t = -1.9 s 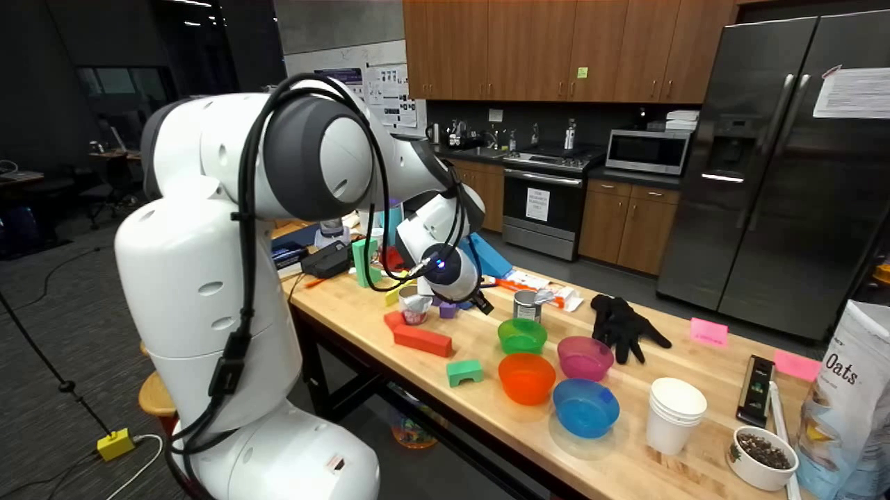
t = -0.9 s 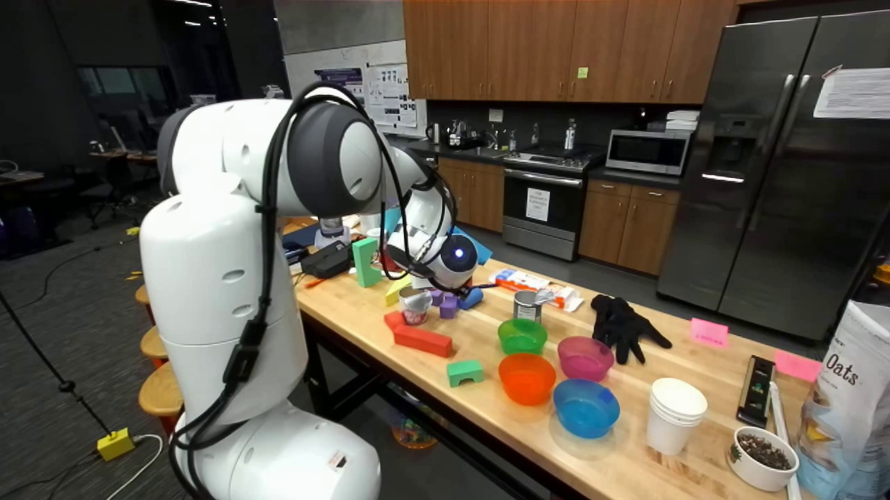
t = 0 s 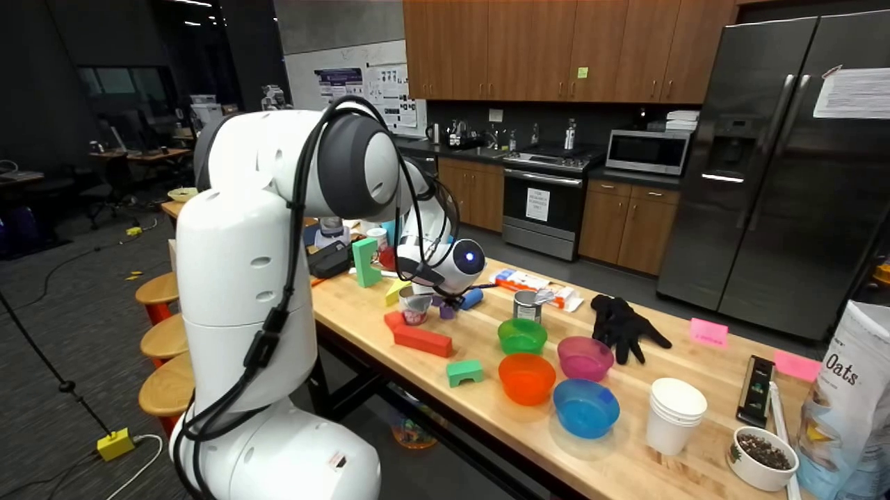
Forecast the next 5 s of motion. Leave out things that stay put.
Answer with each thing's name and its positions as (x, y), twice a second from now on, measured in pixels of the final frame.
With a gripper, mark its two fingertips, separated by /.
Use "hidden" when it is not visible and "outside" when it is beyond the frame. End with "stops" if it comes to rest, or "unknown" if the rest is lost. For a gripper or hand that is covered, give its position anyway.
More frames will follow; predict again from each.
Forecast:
white patterned mug: (414, 306) (414, 306) (415, 305) (423, 303) (434, 302) (444, 303) (457, 314) (486, 326) (508, 336) (512, 349) (509, 361)
gripper: (420, 285)/(444, 304) (419, 291)/(443, 309) (421, 294)/(441, 309) (433, 298)/(438, 302) (446, 299)/(447, 300) (461, 304)/(462, 306) (471, 316)/(473, 317) (503, 327)/(505, 329) (527, 335)/(529, 337) (525, 353)/(526, 355) (528, 369)/(529, 371)

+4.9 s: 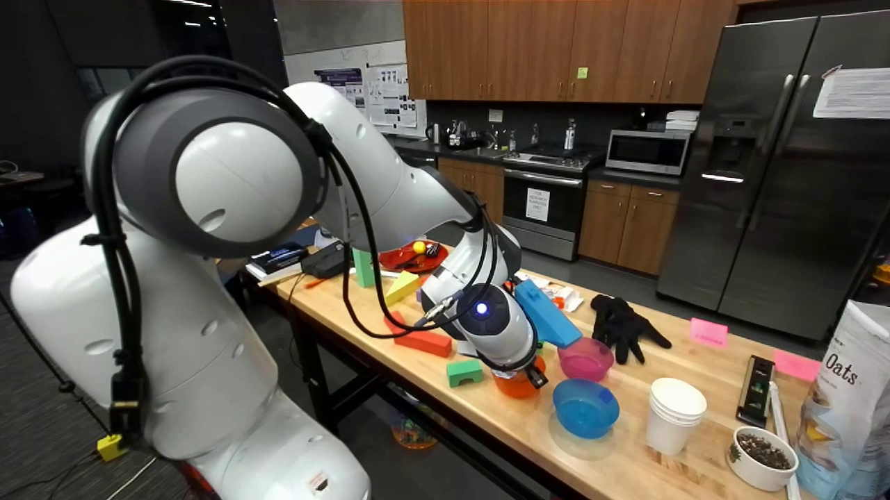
gripper: (528, 366)/(529, 368) (527, 374)/(528, 376) (520, 369)/(530, 382) (514, 358)/(537, 389) (522, 350)/(551, 384) (531, 332)/(564, 363) (525, 293)/(559, 320) (509, 275)/(540, 301) (473, 268)/(505, 289) (424, 262)/(457, 278) (375, 261)/(407, 277)

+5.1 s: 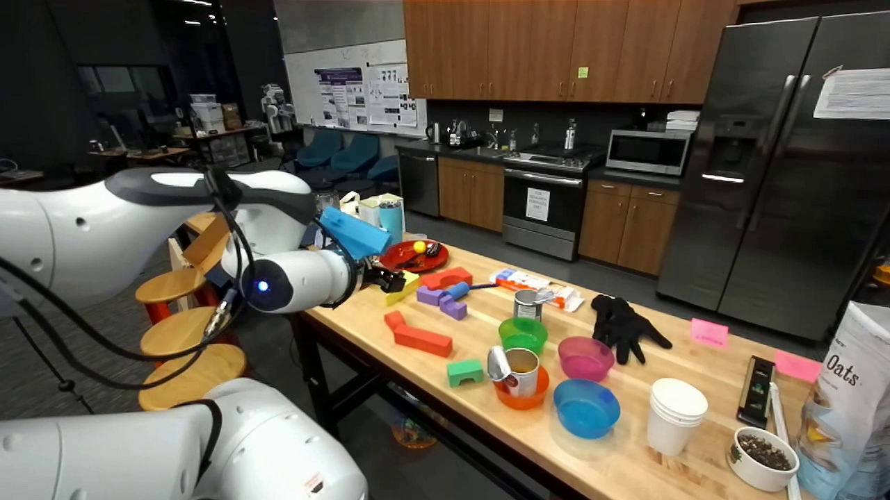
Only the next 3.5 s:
gripper: (369, 261)/(400, 277) (333, 250)/(364, 270) (330, 249)/(360, 270) (311, 249)/(342, 269) (299, 250)/(330, 270) (318, 232)/(349, 255) stops

